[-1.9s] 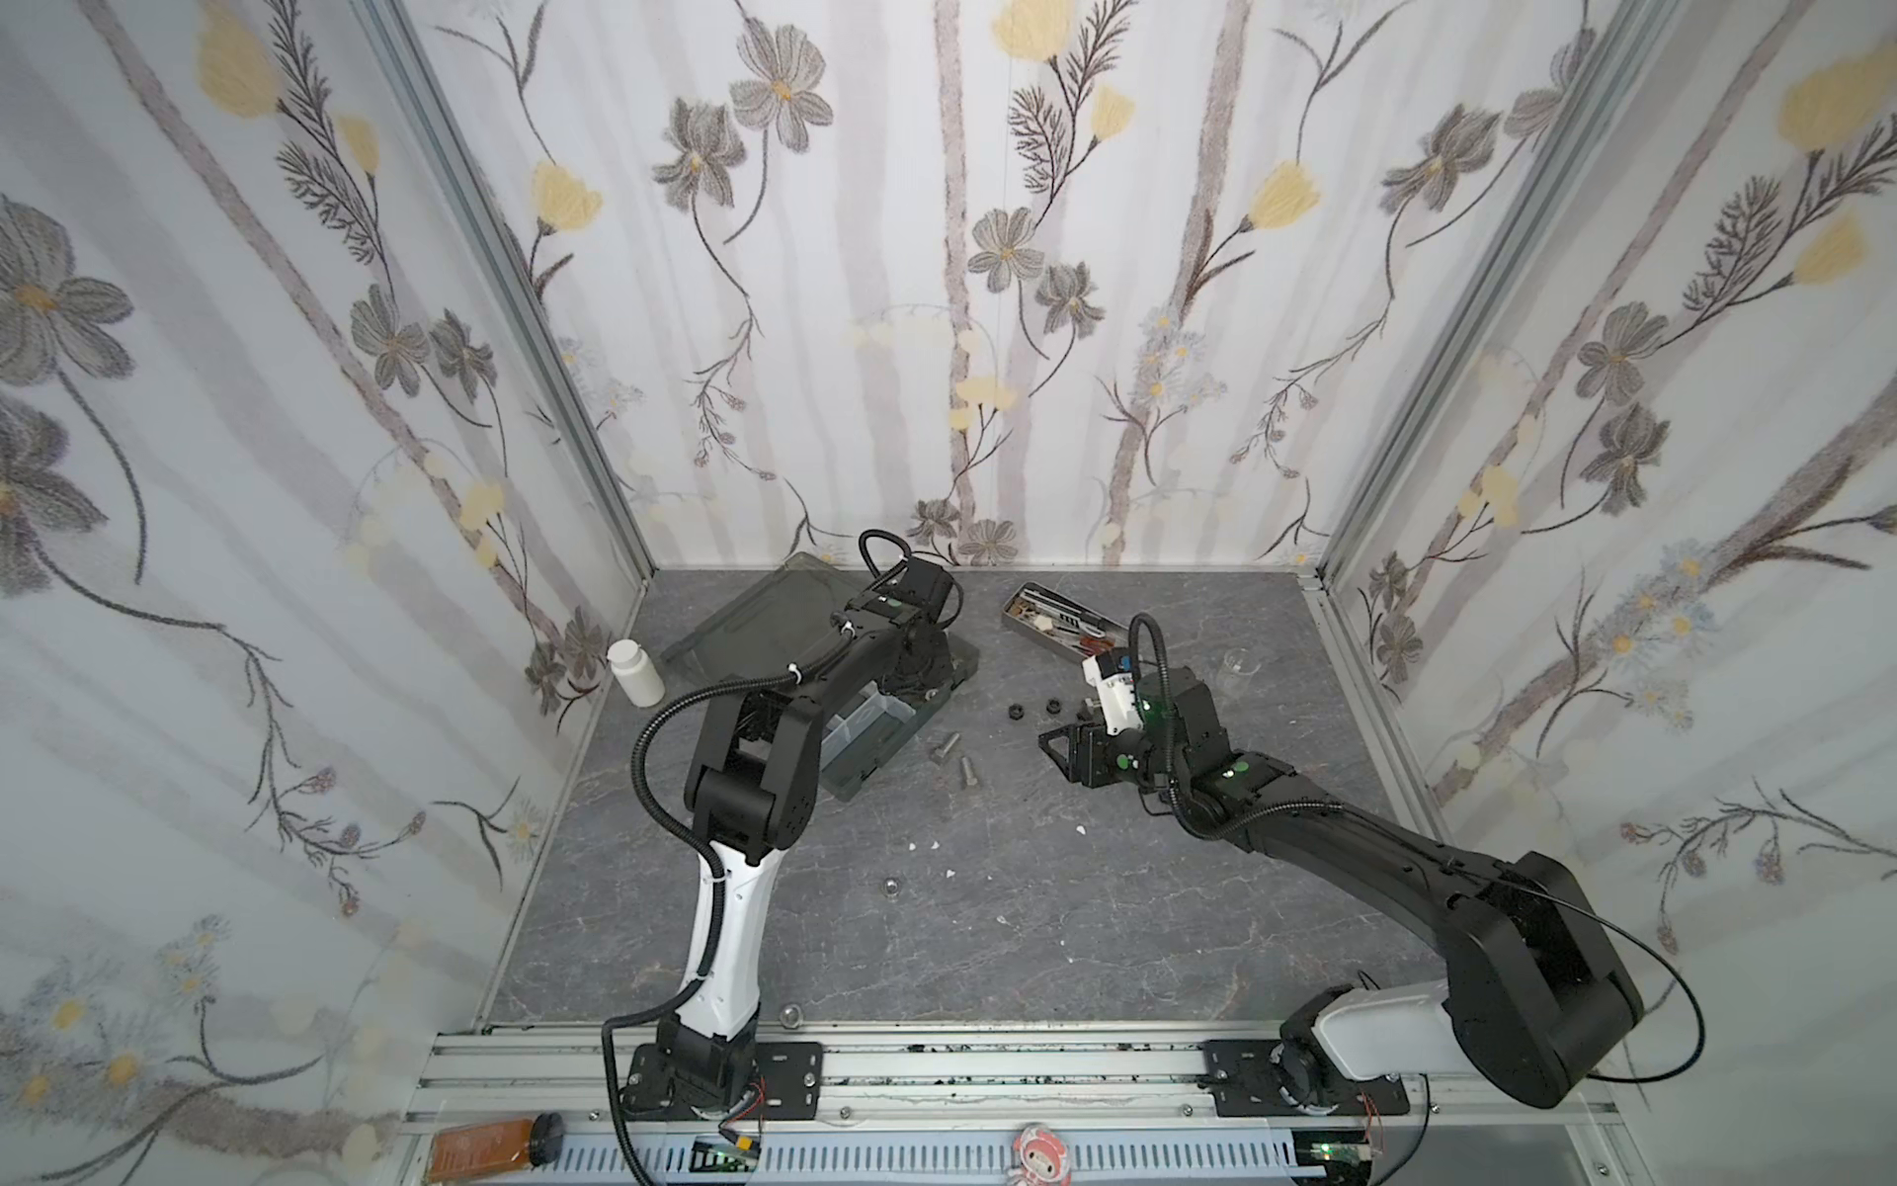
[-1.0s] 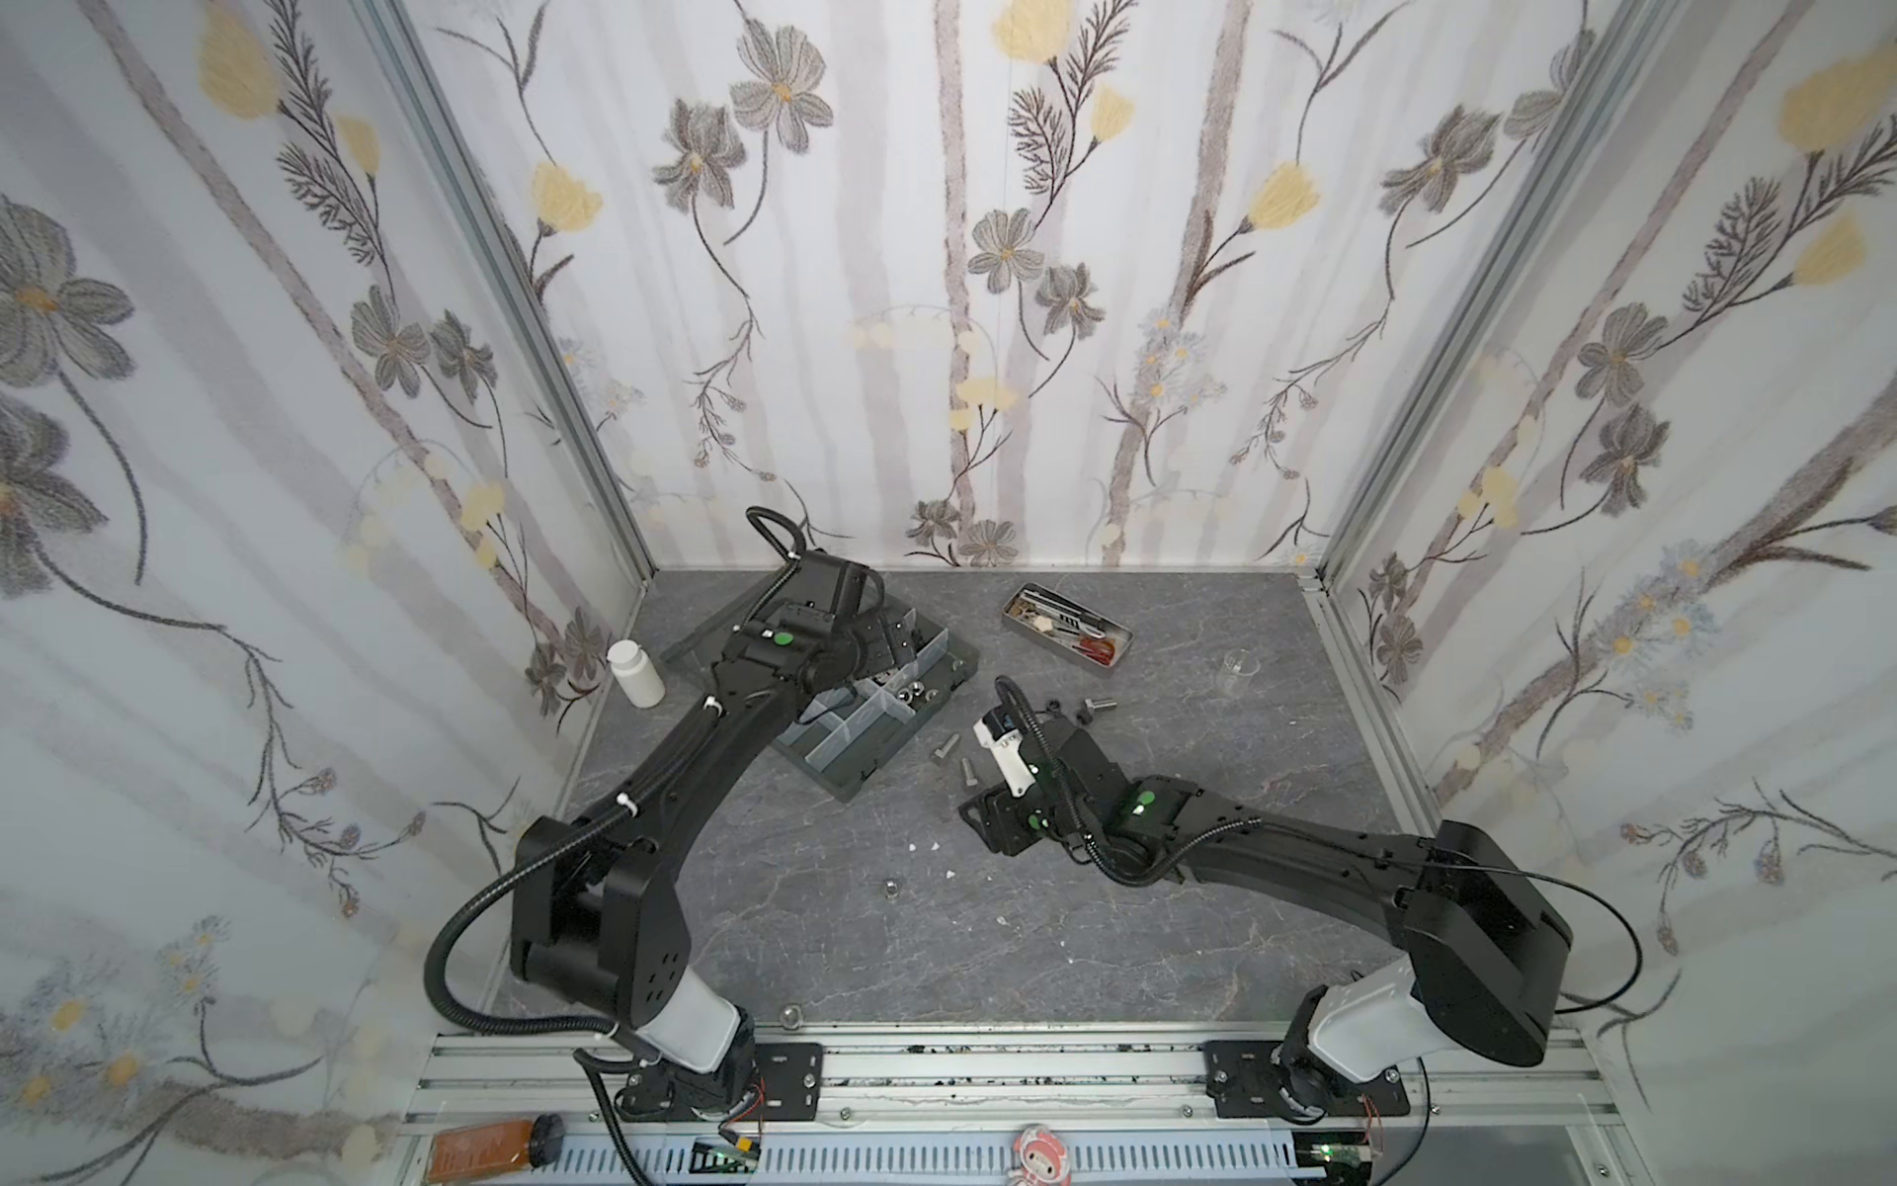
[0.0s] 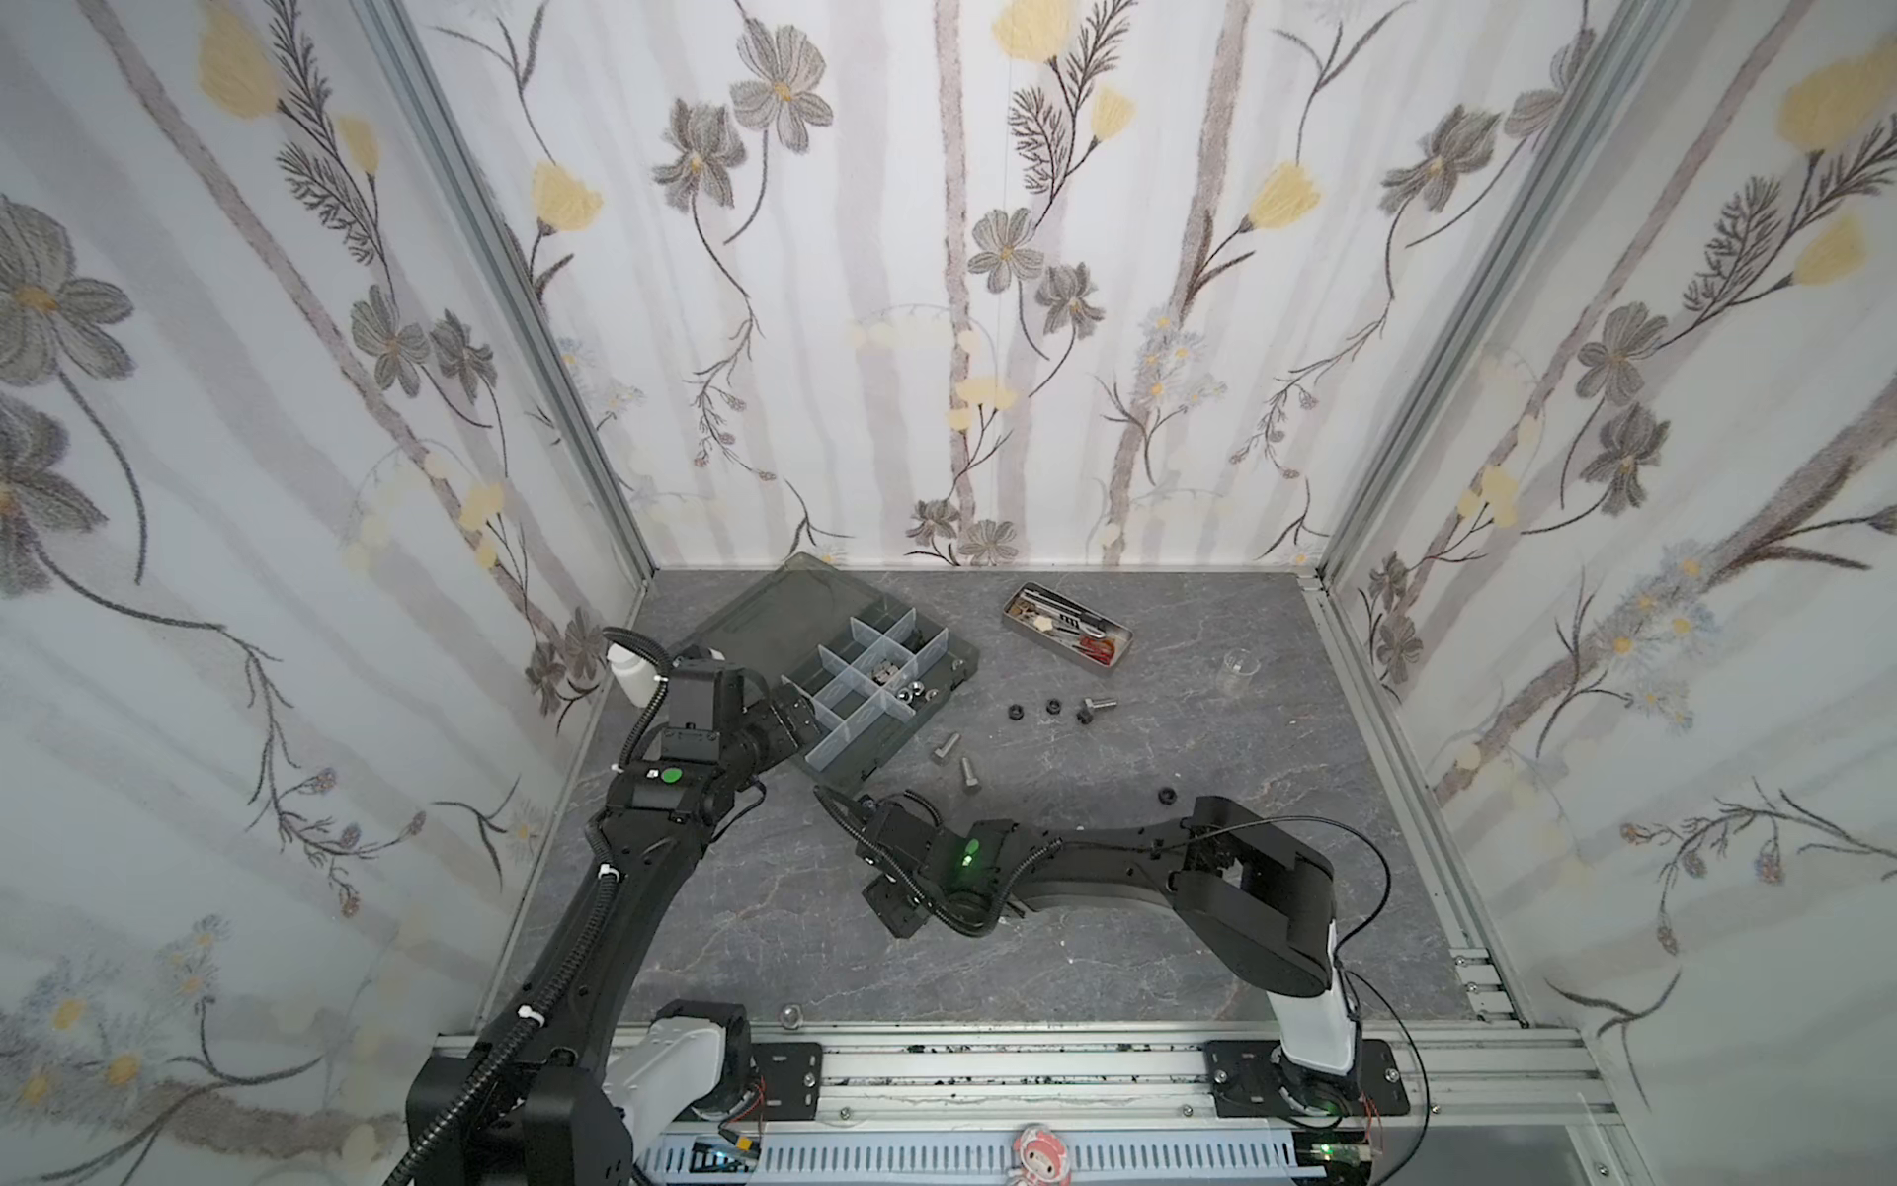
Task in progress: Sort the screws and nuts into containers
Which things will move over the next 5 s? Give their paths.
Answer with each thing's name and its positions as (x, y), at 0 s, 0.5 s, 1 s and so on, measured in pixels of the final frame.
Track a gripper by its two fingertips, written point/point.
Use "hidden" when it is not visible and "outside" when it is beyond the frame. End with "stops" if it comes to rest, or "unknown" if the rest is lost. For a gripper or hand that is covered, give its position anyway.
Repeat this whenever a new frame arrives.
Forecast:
silver nut: hidden hidden hidden (864, 1012) (797, 1017) (791, 1020) (791, 1020) hidden hidden hidden hidden
left gripper: (812, 735)/(794, 700) (812, 735)/(794, 700) (812, 737)/(794, 703) (813, 743)/(795, 711) (819, 758)/(801, 725) (821, 774)/(803, 741) (824, 799)/(806, 766) (838, 846)/(821, 813) (847, 886)/(831, 854) (856, 927)/(841, 894) (844, 869)/(828, 835)
right gripper: (868, 895)/(898, 931) (871, 898)/(898, 931) (884, 875)/(904, 901) (906, 801)/(917, 819) (916, 688)/(925, 706) (916, 666)/(929, 687) (926, 655)/(942, 679) (957, 651)/(978, 678) (972, 648)/(996, 677) (987, 645)/(1015, 676) (966, 697)/(998, 727)

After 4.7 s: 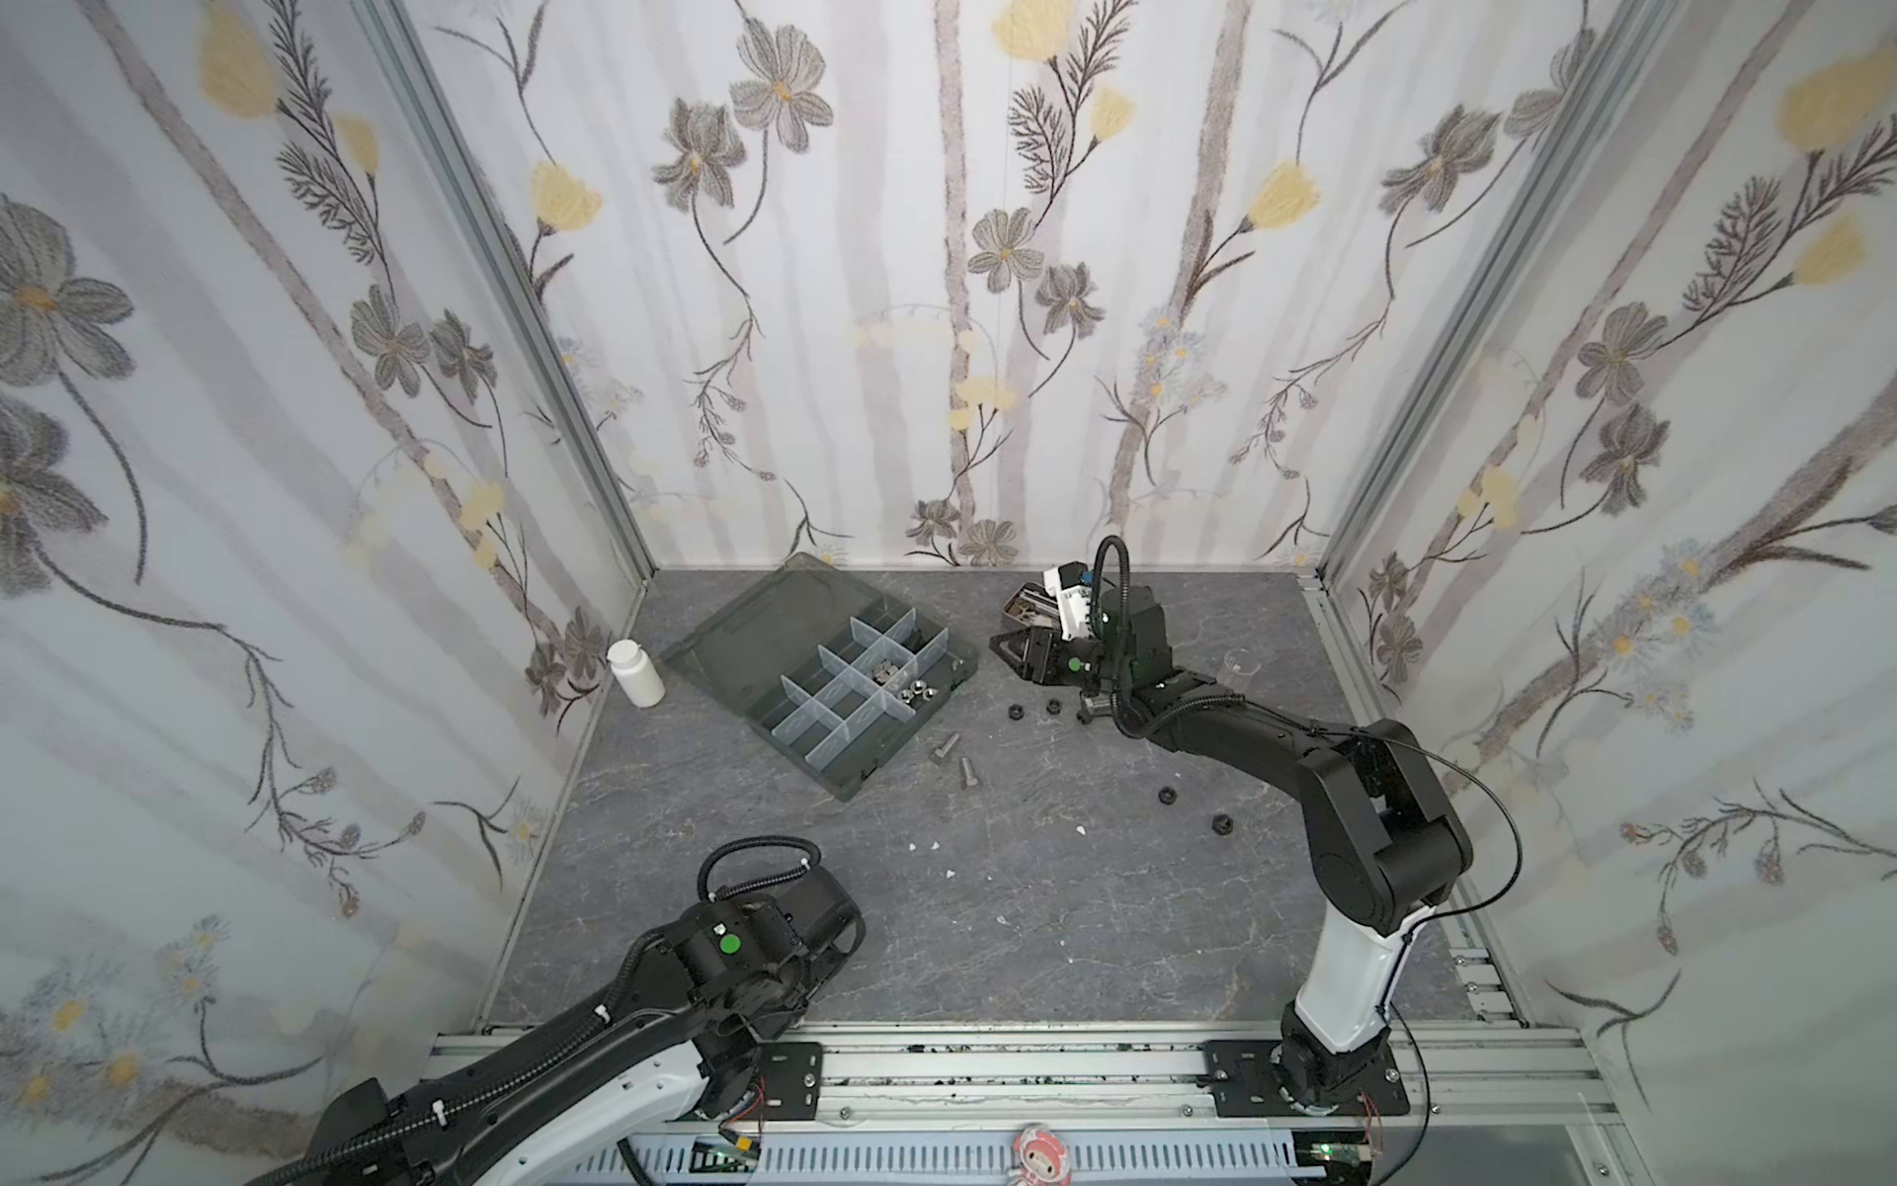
left gripper: (860, 943)/(845, 910) (834, 819)/(816, 784) (809, 695)/(788, 658) (787, 589)/(762, 550) (779, 563)/(753, 522) (779, 563)/(753, 522) (777, 565)/(750, 523) (774, 567)/(747, 525) (773, 572)/(746, 531) (771, 571)/(745, 530) (784, 607)/(760, 569)
right gripper: (993, 643)/(1023, 676) (947, 732)/(981, 761) (902, 821)/(940, 845) (854, 914)/(896, 934) (806, 1004)/(847, 1021) (790, 1023)/(831, 1038) (797, 990)/(837, 1011) (806, 956)/(845, 983) (803, 970)/(844, 997) (800, 973)/(842, 999) (849, 862)/(880, 887)

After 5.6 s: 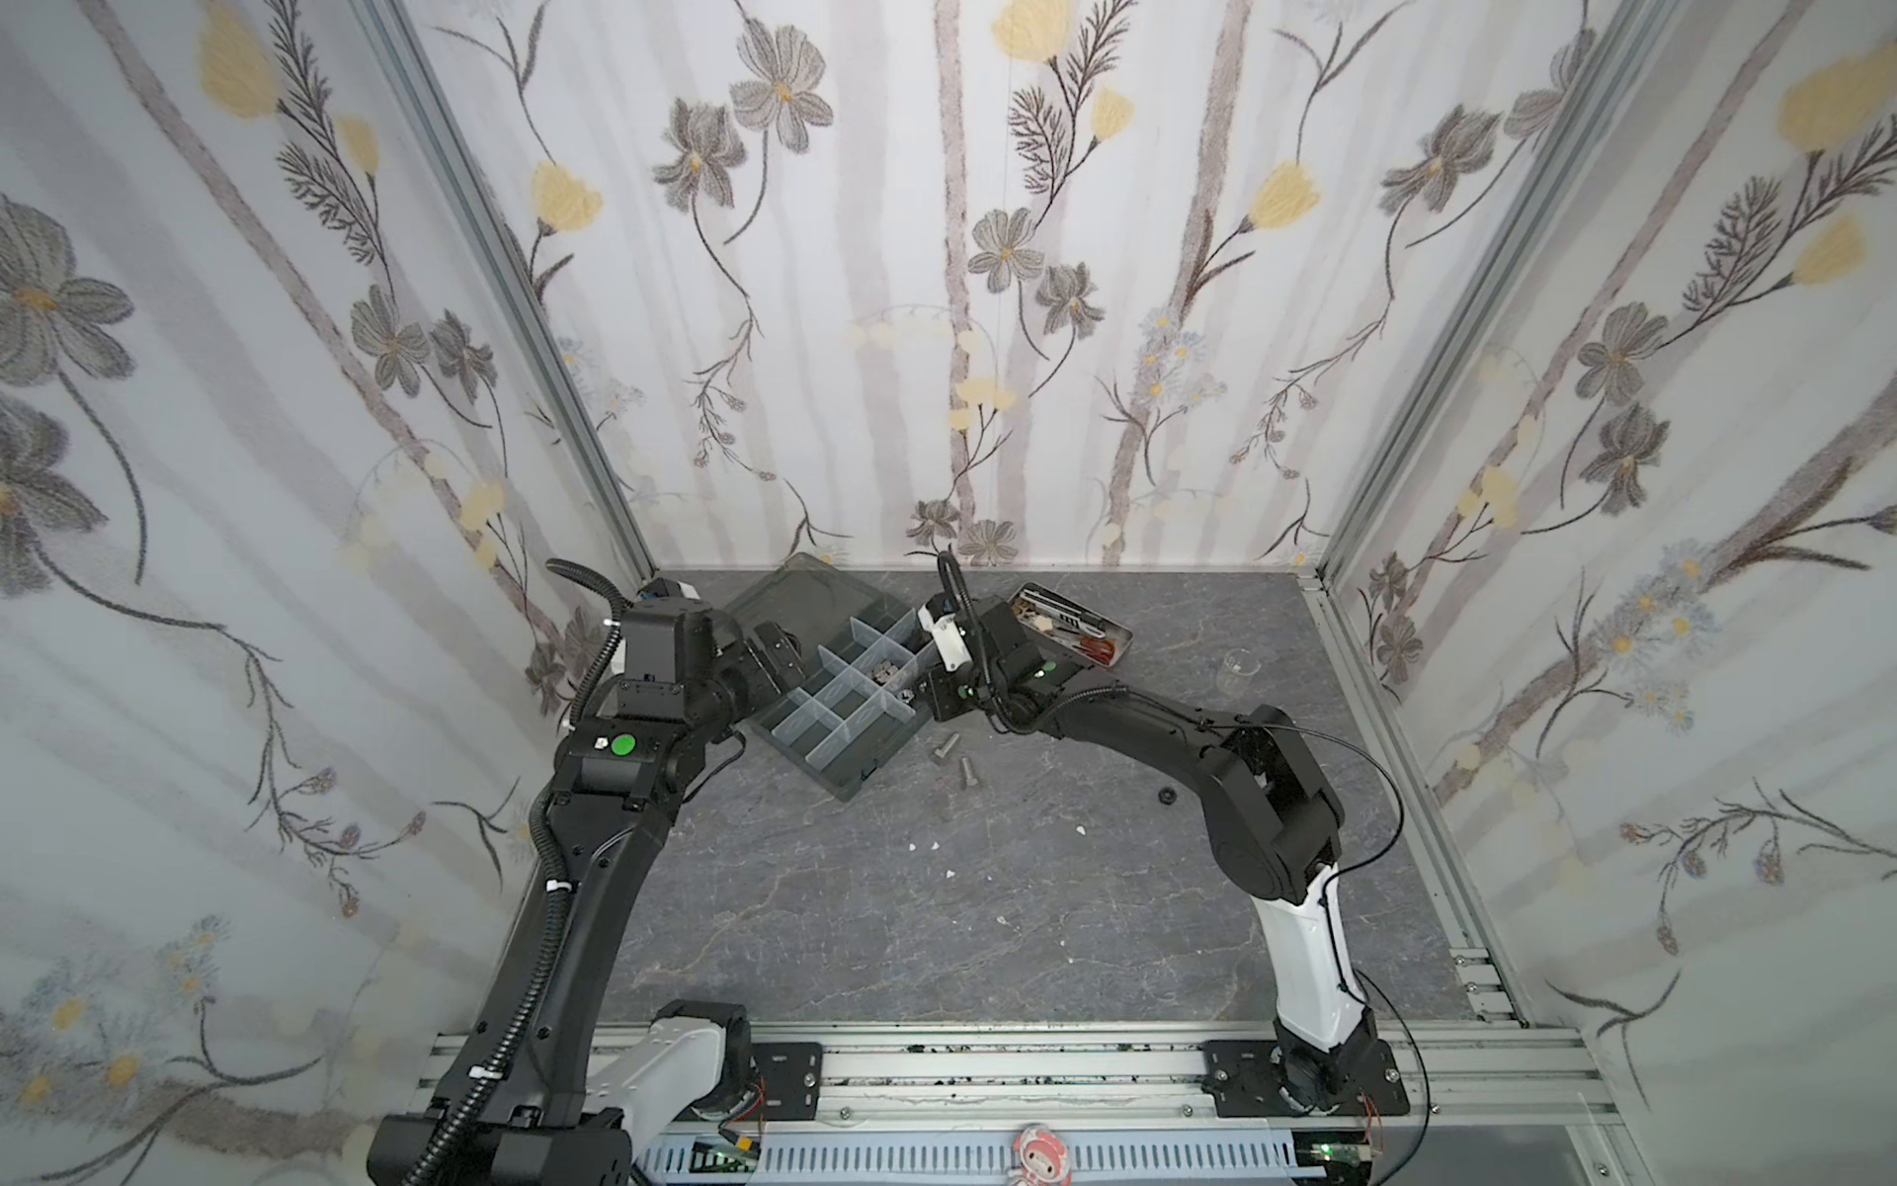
left gripper: (800, 664)/(779, 632) (812, 699)/(793, 663) (825, 707)/(808, 670) (858, 711)/(848, 675) (894, 726)/(896, 701) (929, 740)/(944, 727) (947, 746)/(969, 741) (945, 747)/(968, 744) (947, 750)/(964, 747) (947, 741)/(959, 738) (921, 699)/(933, 696)
right gripper: (922, 697)/(937, 718) (920, 660)/(937, 685) (920, 653)/(938, 680) (940, 632)/(958, 663) (989, 652)/(1008, 684) (1038, 672)/(1058, 706) (1064, 682)/(1085, 718) stops

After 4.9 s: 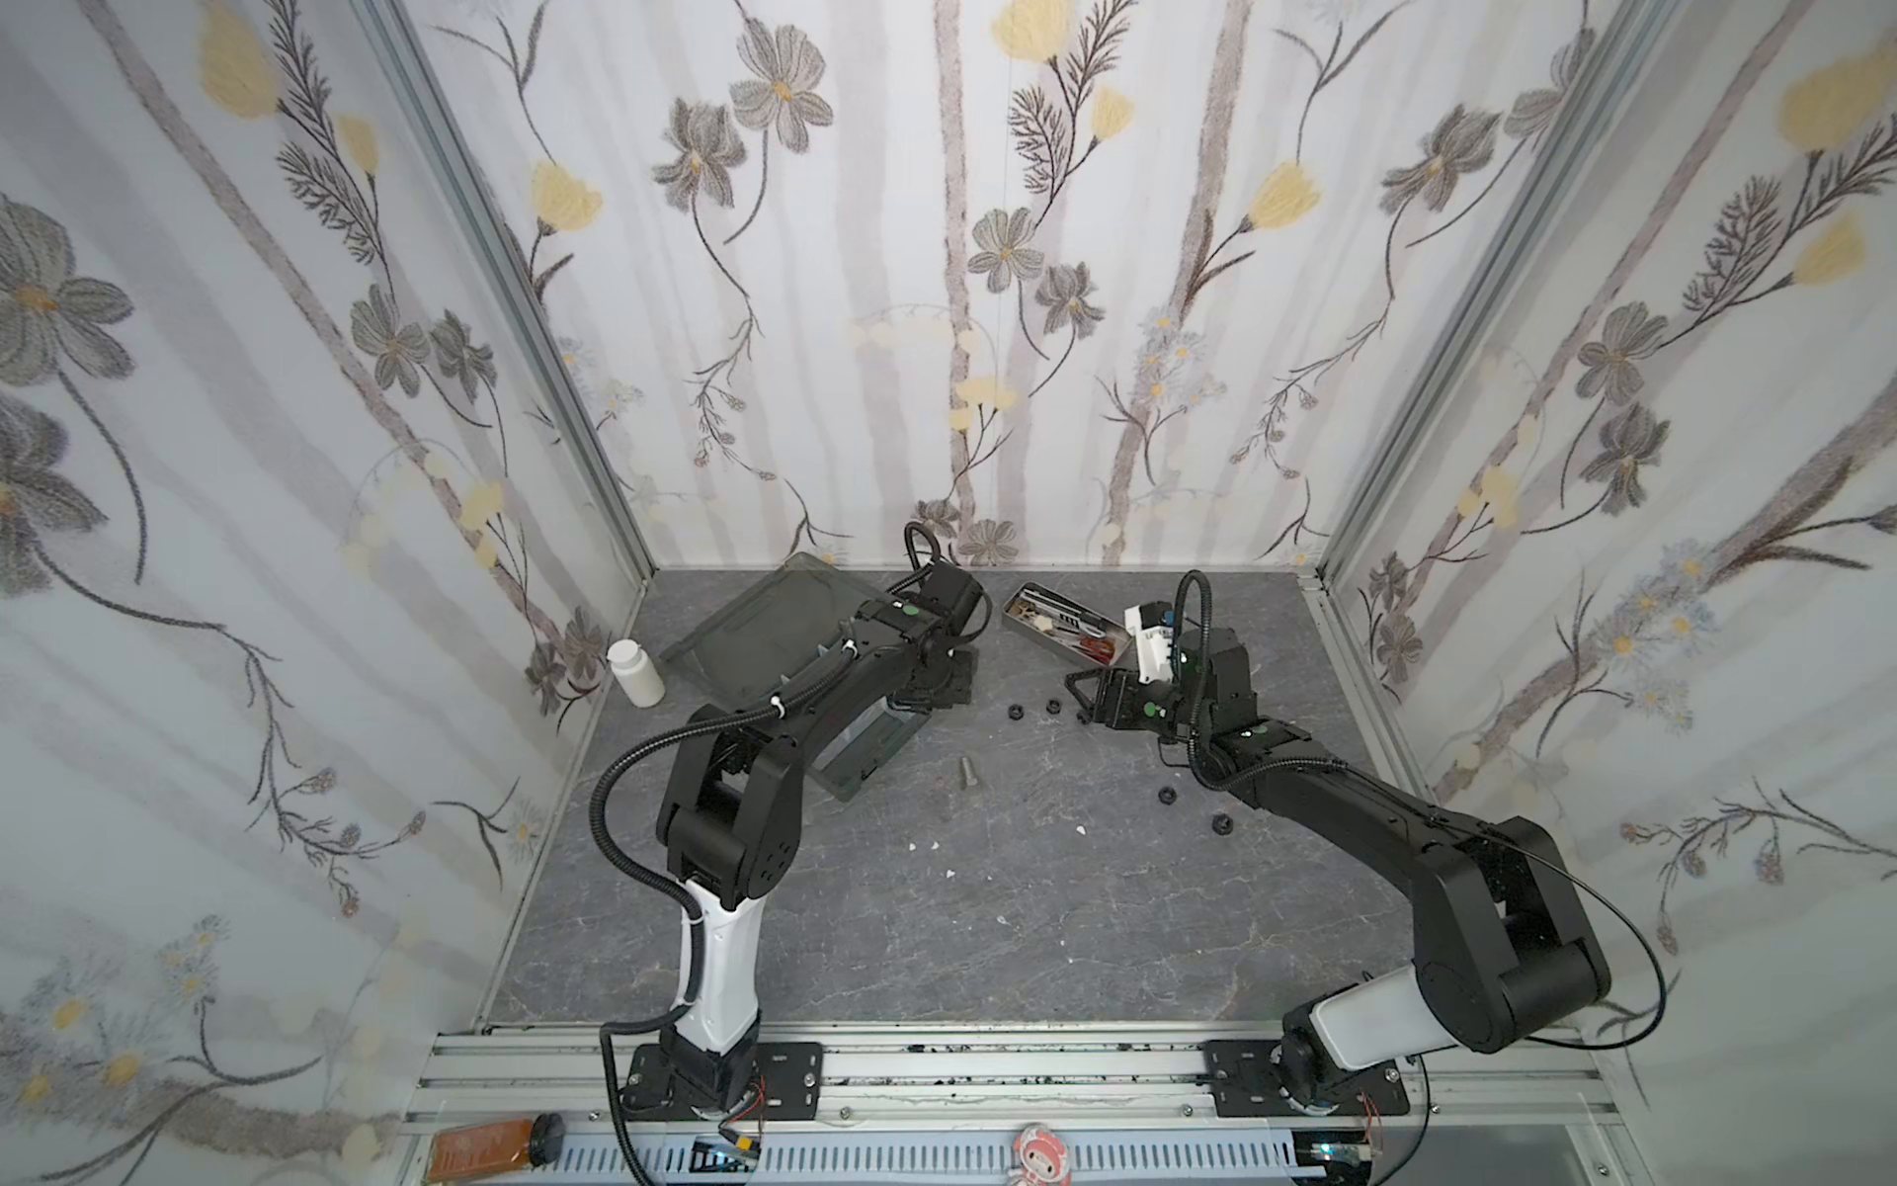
left gripper: (940, 706)/(952, 703) (877, 696)/(889, 691) (849, 692)/(861, 686) (848, 694)/(865, 686) (850, 687)/(863, 668) (858, 677)/(851, 640) (851, 706)/(839, 663) (849, 695)/(835, 651) (839, 699)/(826, 656) (831, 719)/(820, 678) (831, 734)/(819, 692)
right gripper: (1064, 682)/(1085, 718) (1043, 689)/(1070, 725) (1030, 695)/(1060, 729) (1027, 695)/(1057, 729) (1003, 715)/(1027, 747) (962, 754)/(976, 781) (951, 773)/(962, 798) (937, 768)/(946, 789) (899, 730)/(908, 751) (863, 692)/(876, 715) (845, 677)/(863, 701)

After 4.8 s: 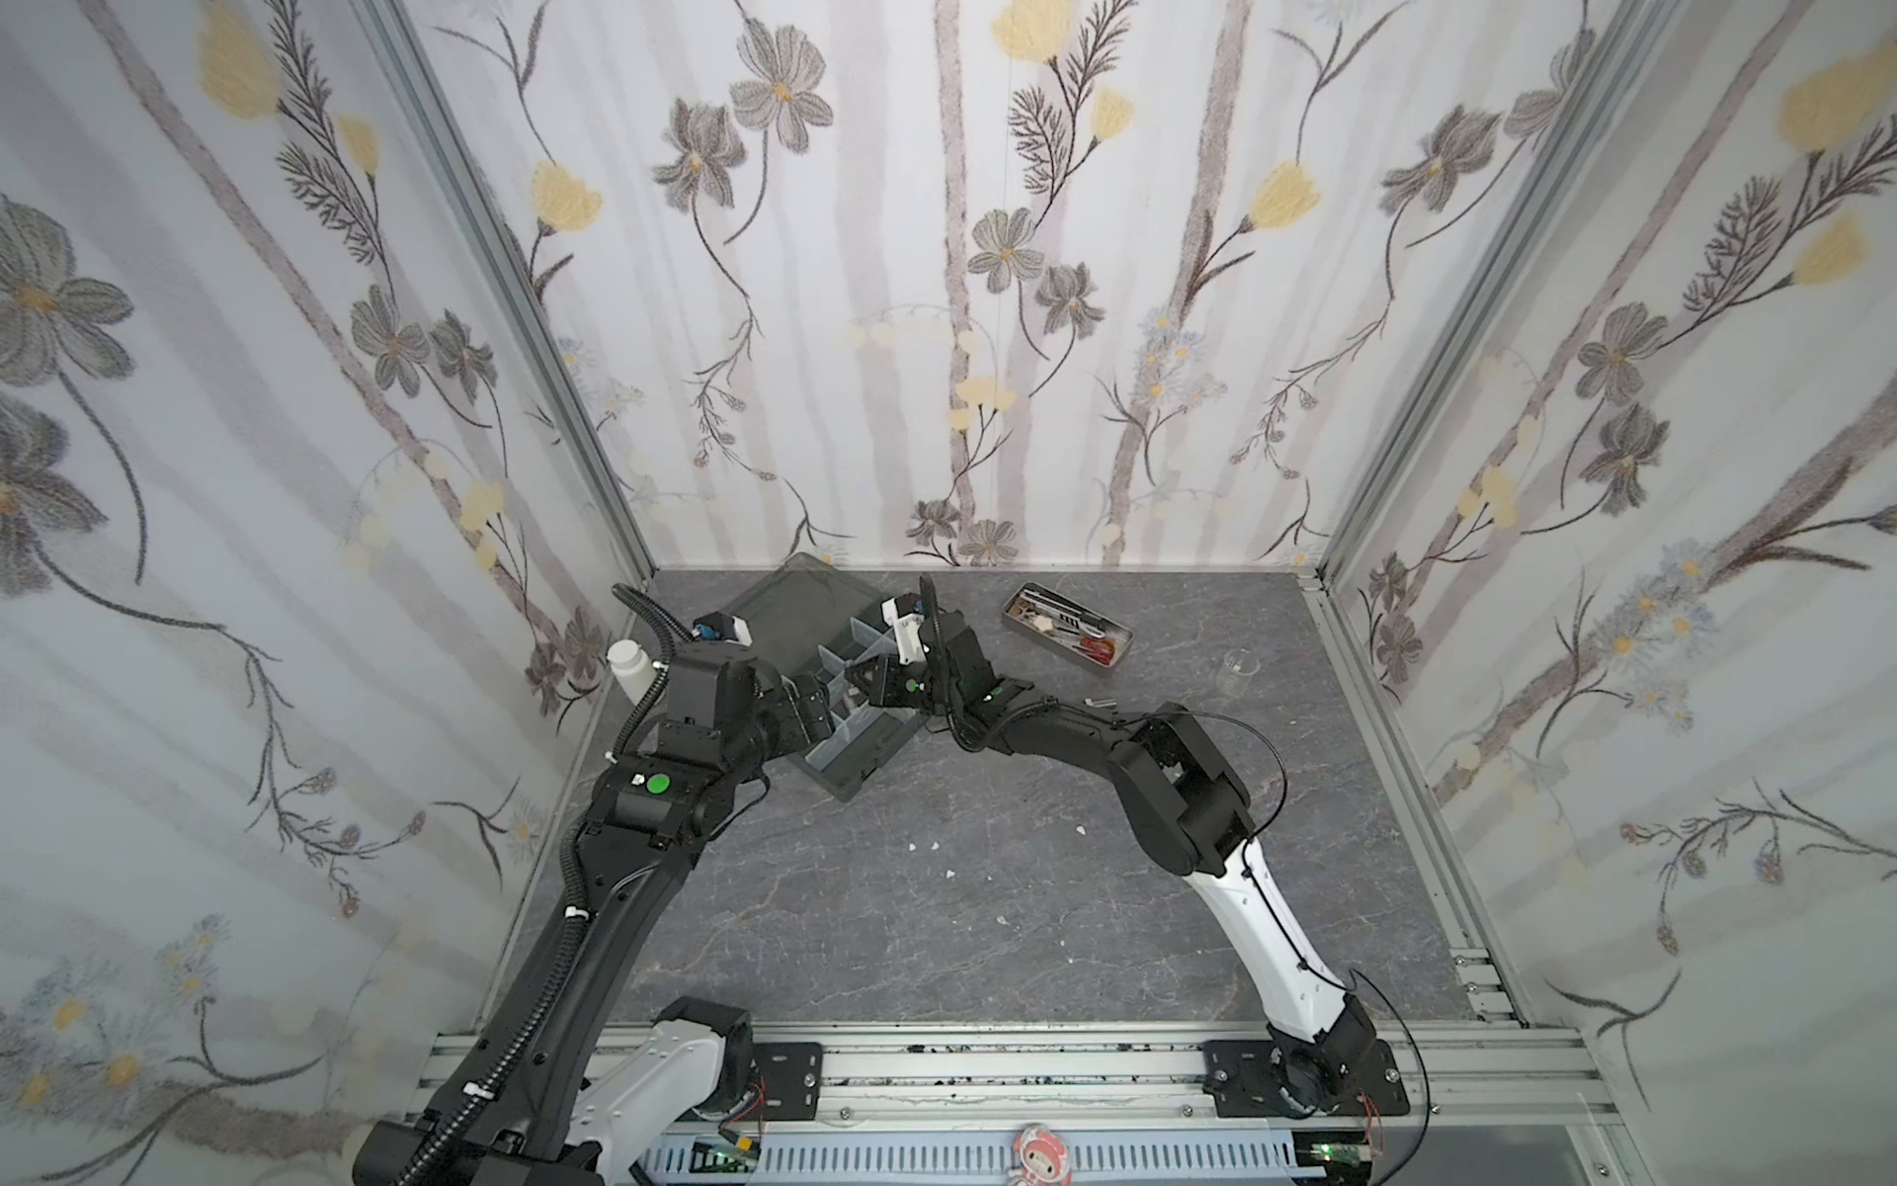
left gripper: (830, 732)/(818, 691) (833, 735)/(821, 694) (833, 729)/(821, 688) (900, 716)/(892, 670) (978, 703)/(975, 652) (998, 707)/(996, 657) (992, 723)/(992, 673) (987, 735)/(987, 685) (986, 735)/(986, 685) (970, 730)/(966, 682) (892, 732)/(880, 685)
right gripper: (848, 676)/(865, 700) (842, 679)/(860, 703) (839, 679)/(863, 706) (948, 650)/(974, 681) (1064, 658)/(1085, 691) (1087, 678)/(1103, 708) (1081, 689)/(1090, 717) (1079, 695)/(1085, 720) (1082, 698)/(1085, 716) (1078, 678)/(1081, 699) (978, 667)/(987, 691)

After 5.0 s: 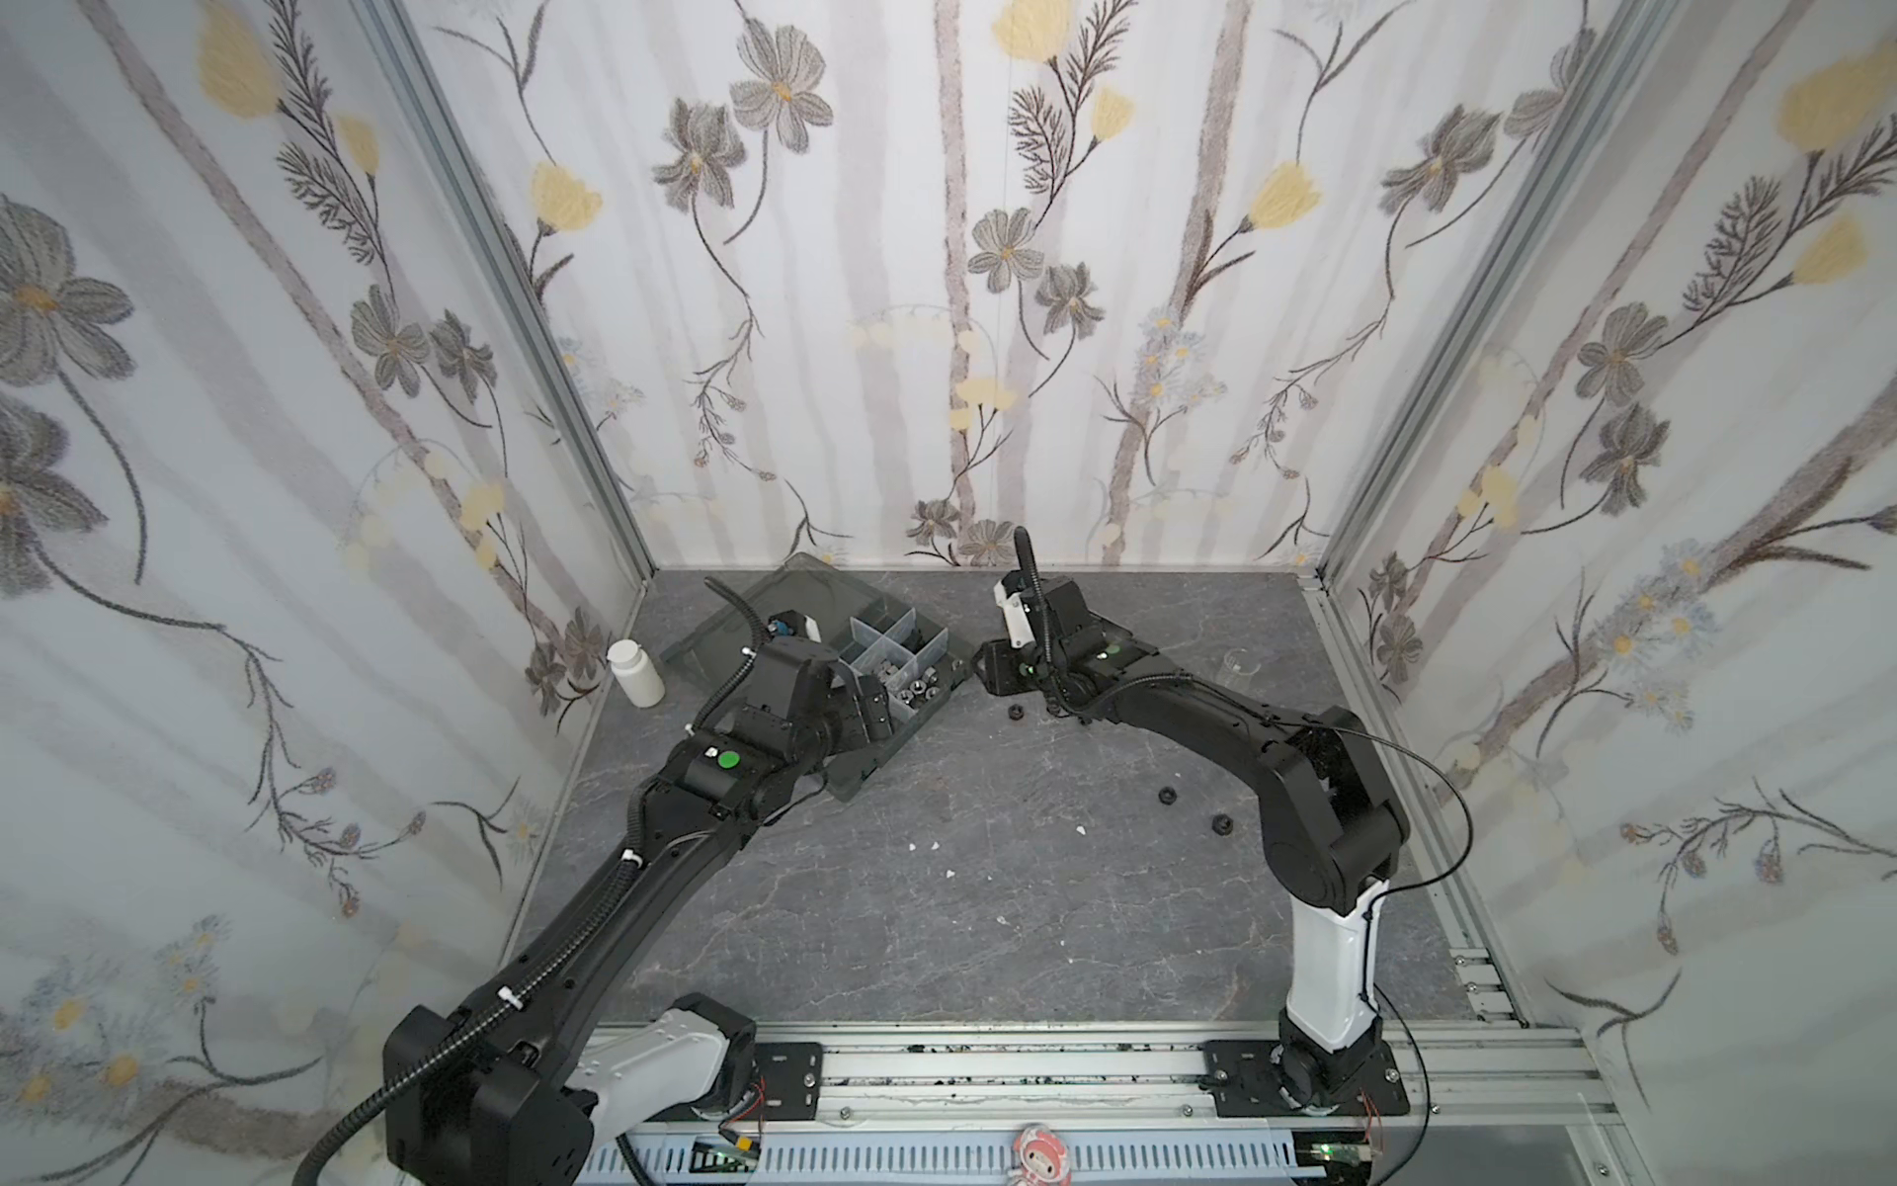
left gripper: (892, 732)/(880, 685) (862, 747)/(851, 702) (849, 757)/(837, 712) (849, 750)/(836, 706) (888, 737)/(877, 691) (946, 719)/(944, 670) (997, 703)/(1005, 669) (1002, 718)/(1029, 715) stops
right gripper: (978, 667)/(987, 691) (893, 680)/(904, 704) (845, 687)/(861, 710) (841, 679)/(863, 704) (923, 668)/(948, 702) (1050, 680)/(1069, 724) (1114, 723)/(1138, 777) (1127, 735)/(1147, 788) stops

